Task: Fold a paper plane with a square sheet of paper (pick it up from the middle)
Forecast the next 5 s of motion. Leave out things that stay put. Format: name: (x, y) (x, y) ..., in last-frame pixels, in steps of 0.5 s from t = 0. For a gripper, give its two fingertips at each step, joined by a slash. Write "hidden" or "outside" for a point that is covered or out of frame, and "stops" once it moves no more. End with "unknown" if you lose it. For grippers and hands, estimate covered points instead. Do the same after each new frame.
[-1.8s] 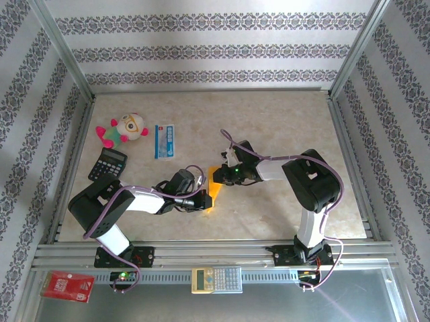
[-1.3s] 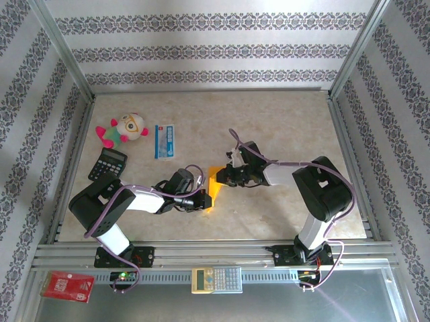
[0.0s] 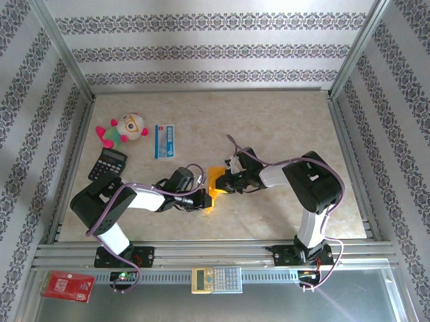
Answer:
orange paper plane: (216, 184) (215, 184) (215, 184) (216, 184) (216, 184) (216, 184) (216, 184) (216, 184) (212, 191) (210, 195) (210, 195)
robot's left gripper: (213, 206)/(213, 206) (213, 206)/(213, 206) (213, 206)/(213, 206) (213, 206)/(213, 206) (213, 206)/(213, 206) (212, 206)/(215, 205) (222, 189)/(222, 189) (220, 190)/(221, 190) (216, 197)/(216, 197) (211, 201)/(213, 201) (207, 208)/(207, 208)
robot's right gripper: (215, 188)/(215, 188) (218, 181)/(219, 182) (222, 174)/(223, 175) (231, 162)/(232, 162) (221, 167)/(222, 168) (218, 175)/(219, 175) stops

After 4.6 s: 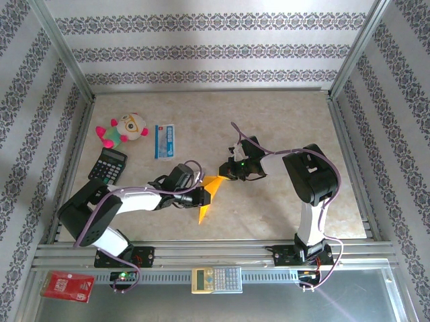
orange paper plane: (210, 195) (210, 195) (210, 195) (210, 195) (210, 195) (212, 192) (215, 189) (216, 189) (215, 191) stops
robot's left gripper: (210, 202)/(212, 201) (207, 208)/(208, 208) (208, 208)/(208, 208) (208, 208)/(208, 208) (208, 208)/(208, 208) (211, 206)/(211, 206) (215, 200)/(215, 200) (219, 192)/(220, 192) (221, 193)/(221, 193) (215, 202)/(216, 202) (214, 203)/(216, 202)
robot's right gripper: (218, 175)/(219, 175) (219, 174)/(220, 174) (214, 189)/(215, 189) (211, 197)/(212, 198) (219, 184)/(220, 184) (226, 172)/(227, 172) (219, 183)/(220, 183) stops

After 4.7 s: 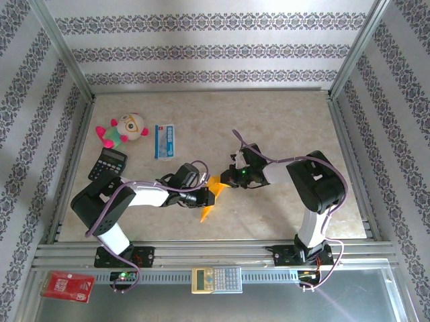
orange paper plane: (213, 193) (213, 193) (213, 193) (214, 191) (214, 190) (217, 189) (221, 188) (225, 187) (204, 176) (216, 183) (223, 183)
robot's left gripper: (213, 204)/(216, 203) (214, 204)/(215, 204) (207, 213)/(209, 213) (197, 215)/(199, 215) (176, 185)/(183, 182) (178, 183)/(186, 180) (179, 184)/(186, 181) (178, 184)/(187, 181) (169, 180)/(179, 174) (186, 188)/(197, 183) (202, 187)/(213, 183)
robot's right gripper: (220, 182)/(220, 182) (220, 183)/(220, 183) (220, 183)/(220, 183) (220, 180)/(220, 180) (210, 189)/(221, 188) (208, 189)/(223, 187) (217, 189)/(224, 188) (227, 183)/(227, 183) (211, 174)/(211, 174) (225, 184)/(225, 184) (230, 181)/(230, 181)

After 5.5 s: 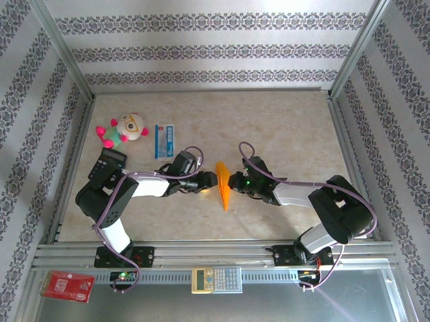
orange paper plane: (223, 183) (223, 183) (222, 182) (222, 180) (222, 180) (222, 181) (222, 181) (222, 181) (223, 180) (222, 176) (220, 171)
robot's left gripper: (211, 186)/(218, 183) (214, 184)/(218, 183) (214, 180)/(215, 179) (214, 178)/(215, 178) (215, 178)/(216, 178) (216, 179)/(216, 178) (215, 179)/(216, 179) (215, 180)/(215, 180) (211, 181)/(215, 178) (190, 166)/(195, 162) (184, 170)/(190, 166)
robot's right gripper: (229, 182)/(229, 182) (229, 183)/(230, 183) (230, 181)/(230, 181) (230, 180)/(230, 180) (230, 173)/(236, 175) (218, 171)/(226, 172) (220, 178)/(227, 178) (220, 178)/(224, 178) (220, 177)/(224, 177) (219, 175)/(225, 174) (217, 172)/(226, 171)

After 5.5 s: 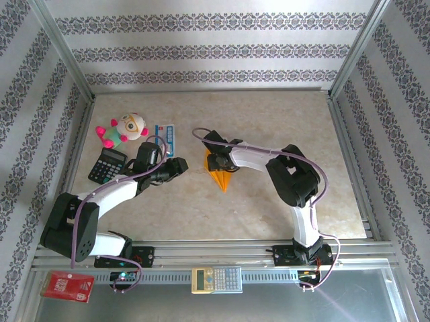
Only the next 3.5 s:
robot's left gripper: (182, 170)/(188, 166) (182, 171)/(188, 167) (182, 171)/(189, 167) (176, 165)/(184, 161) (124, 148)/(148, 140) (121, 156)/(144, 153) (125, 153)/(148, 152) (125, 152)/(148, 150)
robot's right gripper: (215, 165)/(227, 164) (216, 160)/(229, 159) (215, 157)/(228, 156) (226, 142)/(240, 143) (275, 140)/(300, 141) (289, 151)/(313, 155) (285, 146)/(309, 149) (284, 146)/(308, 149)

